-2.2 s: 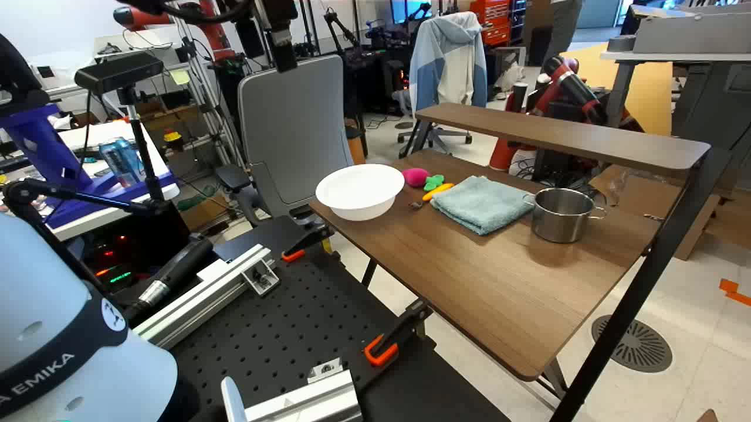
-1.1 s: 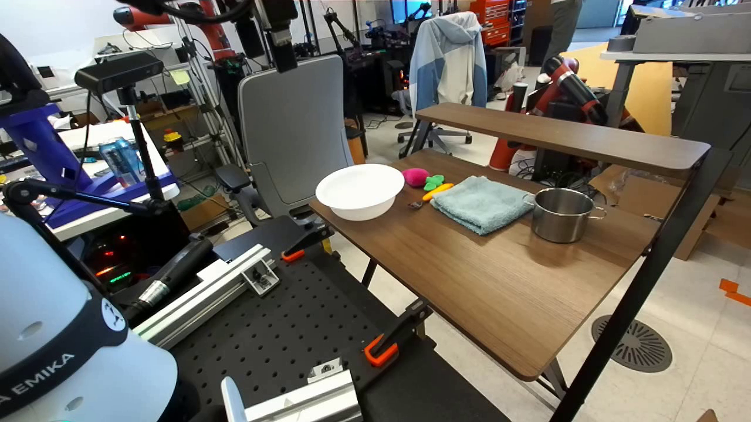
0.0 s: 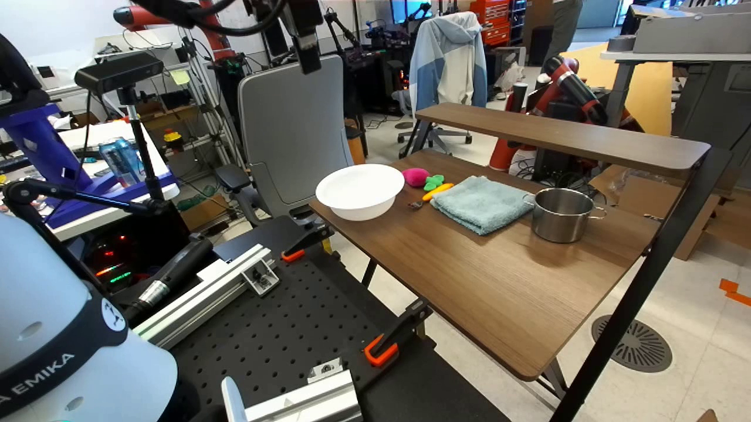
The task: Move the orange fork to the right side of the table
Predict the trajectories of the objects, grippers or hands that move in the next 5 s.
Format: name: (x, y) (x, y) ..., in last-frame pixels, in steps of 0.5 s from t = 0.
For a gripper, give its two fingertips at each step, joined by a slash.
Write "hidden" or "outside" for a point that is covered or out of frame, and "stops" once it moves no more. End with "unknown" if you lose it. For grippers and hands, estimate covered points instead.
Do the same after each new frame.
gripper: (311, 70)/(282, 55) (371, 103)/(347, 80) (411, 141)/(396, 118) (413, 153)/(400, 130) (412, 154)/(400, 132) (405, 182)/(394, 159) (414, 193)/(405, 170) (421, 200)/(415, 178) (422, 206)/(418, 186) (428, 211)/(422, 192) (430, 210)/(423, 192)

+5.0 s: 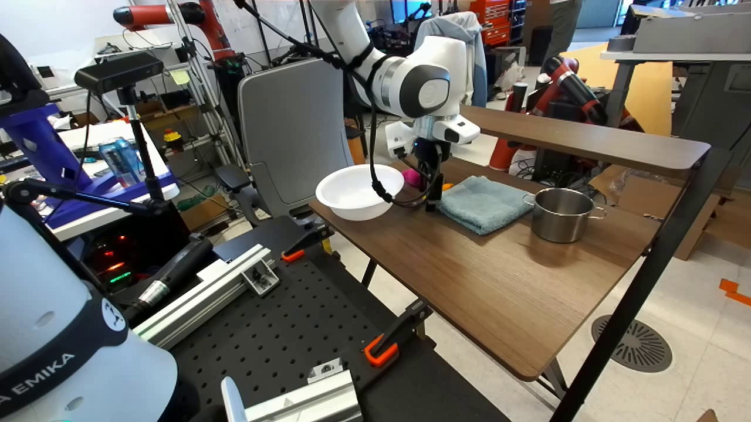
orange-handled fork: (432, 195) (432, 195) (431, 194) (431, 193) (429, 174) (433, 154) (460, 169) (484, 211) (495, 249) (502, 273) (502, 295)
gripper: (430, 210)/(423, 192) (429, 208)/(421, 192) (426, 202)/(423, 195) (425, 201)/(423, 197) (423, 191)/(421, 187) (423, 163)/(420, 159) (444, 176)/(443, 172) (467, 221)/(467, 214) (473, 260)/(475, 252) (480, 281)/(482, 272) (484, 301)/(487, 292)

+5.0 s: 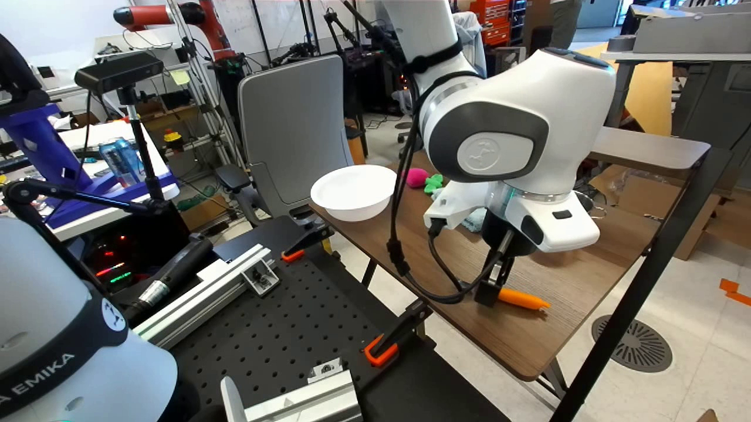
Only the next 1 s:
gripper: (484, 301)/(487, 292) (488, 302)/(495, 281) (492, 296)/(502, 260)

